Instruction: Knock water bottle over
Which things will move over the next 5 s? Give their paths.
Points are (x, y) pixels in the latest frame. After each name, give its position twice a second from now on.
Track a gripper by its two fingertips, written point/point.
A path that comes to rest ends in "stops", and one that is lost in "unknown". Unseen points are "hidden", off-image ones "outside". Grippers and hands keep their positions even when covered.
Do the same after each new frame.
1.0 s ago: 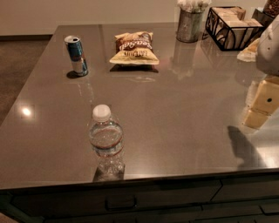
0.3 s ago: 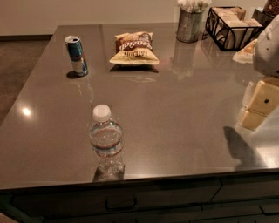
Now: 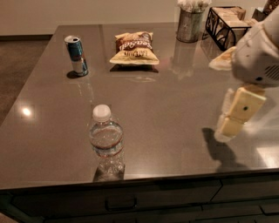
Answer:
clear plastic water bottle: (107, 142) (107, 142) (107, 142) (107, 142) (107, 142) (111, 124) (121, 101) (135, 96) (150, 97) (158, 93) (161, 94)
robot gripper: (220, 139)/(210, 65) (176, 154)/(166, 75) (142, 169)/(133, 84) (118, 170)/(113, 97) (100, 154)/(99, 121) (101, 133)/(101, 104) (109, 108)/(109, 85) (123, 101)/(124, 80) (139, 103)/(139, 83) (149, 101)/(148, 83) (151, 104)/(150, 86)

